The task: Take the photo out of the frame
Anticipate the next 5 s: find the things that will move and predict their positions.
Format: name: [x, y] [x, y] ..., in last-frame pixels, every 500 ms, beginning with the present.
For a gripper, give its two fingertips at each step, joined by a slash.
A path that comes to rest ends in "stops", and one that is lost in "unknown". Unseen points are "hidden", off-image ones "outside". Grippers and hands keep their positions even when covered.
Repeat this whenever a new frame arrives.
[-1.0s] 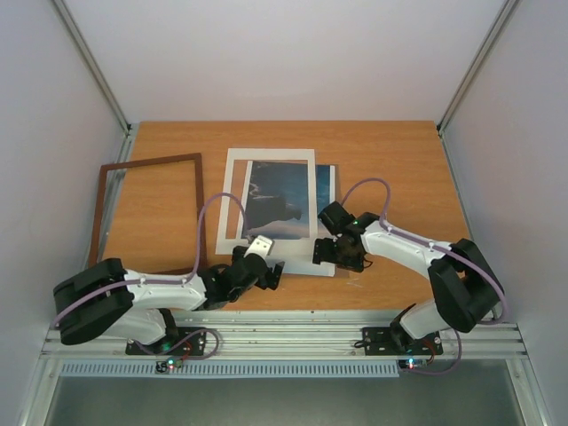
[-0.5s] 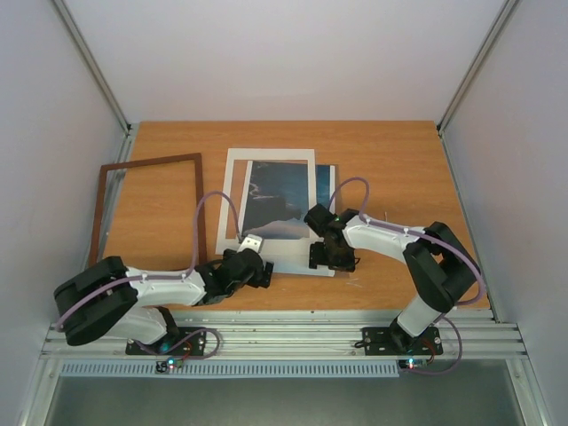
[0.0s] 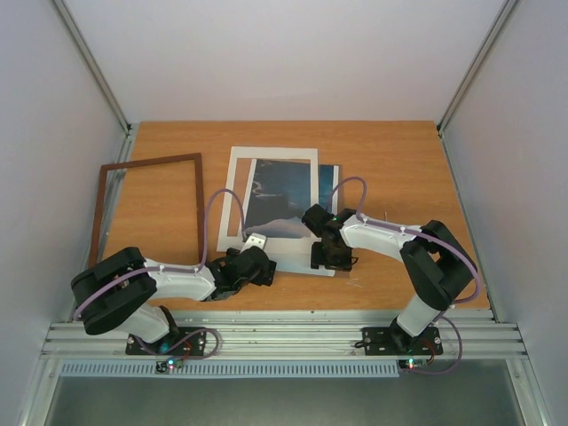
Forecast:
seascape photo print: [290, 216] [291, 215] [292, 214] [294, 213] [295, 212] [295, 212] [295, 212] [296, 212] [296, 212] [296, 211] [314, 208]
robot's right gripper: [317, 271]/[336, 265] [314, 269]/[331, 265] [311, 263]/[328, 260] [310, 256]/[328, 255] [314, 251]/[335, 251] [319, 239]/[340, 239] [321, 231]/[337, 232] [323, 220]/[335, 222] [325, 212]/[330, 214] [328, 212]/[328, 212] [338, 197]/[338, 197]

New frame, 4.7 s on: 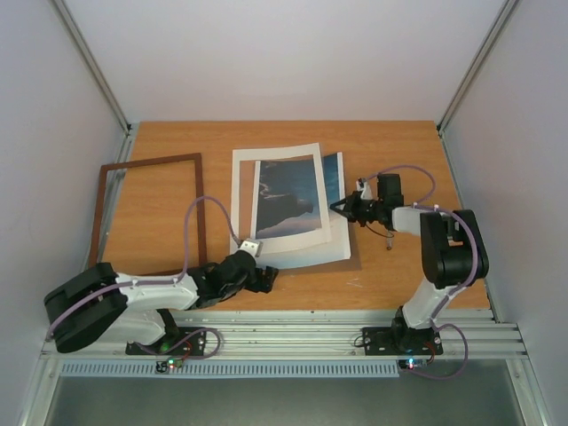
seascape photo print: [299, 209] [328, 207] [358, 201] [346, 189] [300, 191] [292, 210] [292, 215] [295, 216] [298, 216] stops
robot's left gripper: [252, 261]/[280, 270] [242, 255]/[270, 263] [226, 255]/[256, 262] [202, 243]/[234, 244] [192, 248]/[223, 246] [194, 251]/[224, 248] [195, 251]/[225, 249] [196, 251]/[226, 249] [197, 251]/[227, 249] [195, 248]/[225, 244] [162, 233]/[193, 226]
robot's right gripper: [331, 207]/[331, 207] [348, 193]/[348, 193] [373, 185]/[373, 185] [355, 175]/[355, 175] [301, 173]/[301, 173] [310, 194]/[310, 194] [330, 210]/[330, 210] [327, 208]/[327, 208] [331, 206]/[337, 206] [340, 206]/[359, 205] [365, 203]/[398, 197]

